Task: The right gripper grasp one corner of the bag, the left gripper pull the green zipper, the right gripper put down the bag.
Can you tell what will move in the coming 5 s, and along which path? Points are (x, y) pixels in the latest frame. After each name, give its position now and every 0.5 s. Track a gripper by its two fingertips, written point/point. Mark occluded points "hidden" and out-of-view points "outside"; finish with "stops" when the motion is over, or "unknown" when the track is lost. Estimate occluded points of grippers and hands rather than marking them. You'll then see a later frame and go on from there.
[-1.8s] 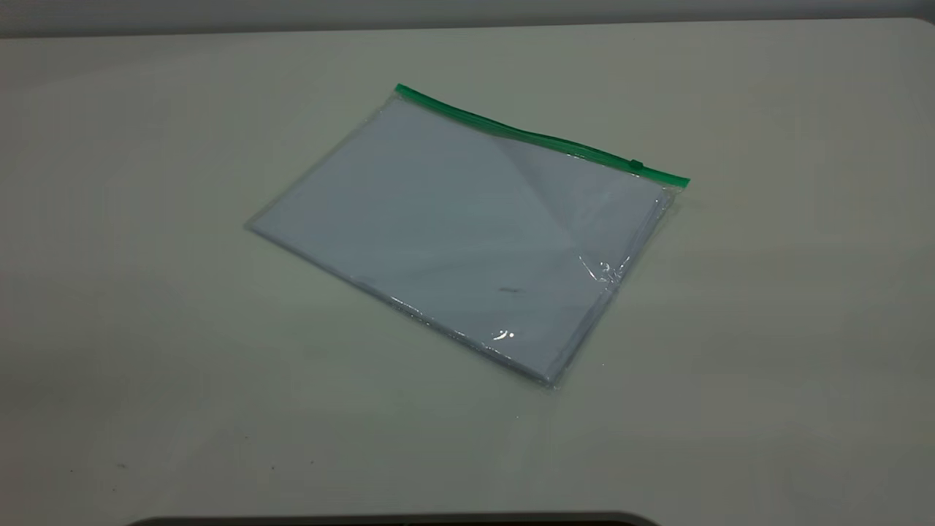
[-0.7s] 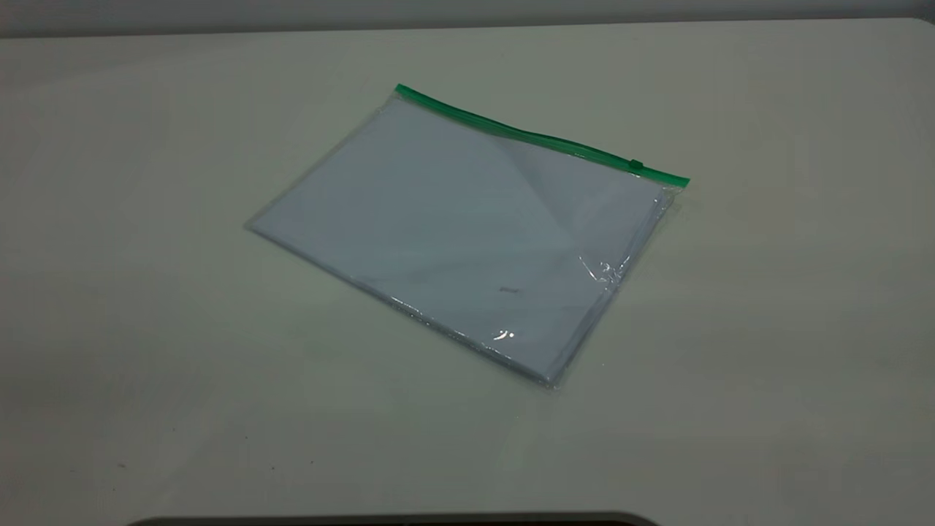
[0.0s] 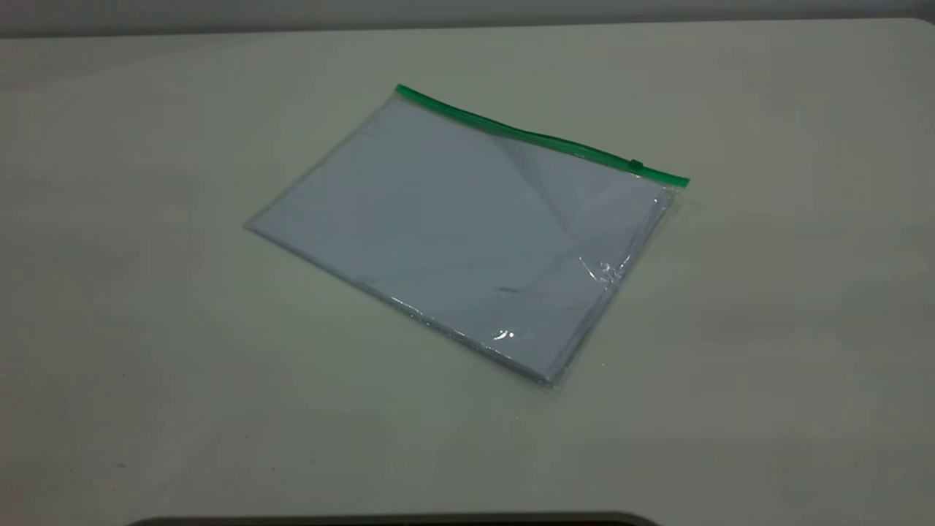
green zipper slider: (636, 165) (636, 165) (636, 165) (636, 165) (636, 165) (634, 161) (630, 151) (628, 136) (627, 116) (625, 114) (593, 120)
robot's left gripper: outside outside outside outside outside outside outside outside outside/(405, 21) (504, 48)/(520, 87) (552, 88)/(553, 131)
robot's right gripper: outside outside outside (776, 108)/(821, 117) (716, 163)/(751, 167) (657, 203)/(687, 205) (614, 206)/(643, 205) (614, 196)/(616, 196) (632, 170)/(633, 169) (633, 173)/(635, 172) (583, 178)/(584, 177)

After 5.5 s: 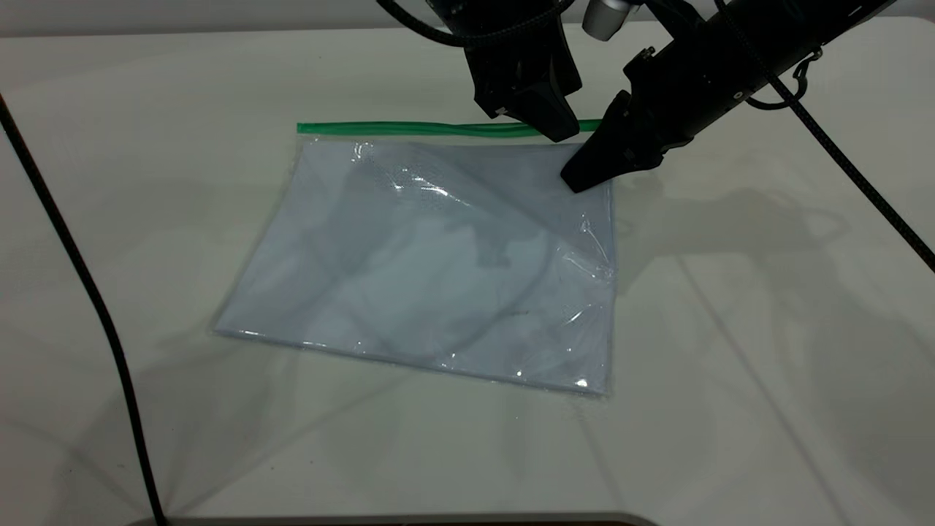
clear plastic bag with green zipper: (435, 256) (435, 257) (434, 258) (452, 254) (492, 244) (510, 243) (515, 244) (520, 242) (526, 242) (530, 244) (533, 245)
green zipper slider: (560, 127) (561, 128) (562, 129) (540, 128) (488, 124) (433, 127) (370, 135) (336, 139) (345, 141) (366, 141) (381, 142)
robot's left gripper: (573, 88)/(570, 133) (580, 109)/(579, 150) (580, 127)/(580, 135) (562, 122)/(561, 127) (511, 120)/(511, 125) (442, 128)/(442, 132) (370, 137)/(370, 141) (337, 141)/(337, 145) (350, 129)/(350, 151) (337, 88)/(355, 112) outside
robot's right gripper: (572, 179)/(572, 177) (570, 182)/(570, 181) (571, 182)/(571, 180) (584, 168)/(585, 167) (624, 144)/(625, 143) (643, 138)/(645, 137) (649, 137)/(650, 136) (650, 137)/(651, 136) (660, 136)/(662, 135) (673, 121)/(712, 123) outside

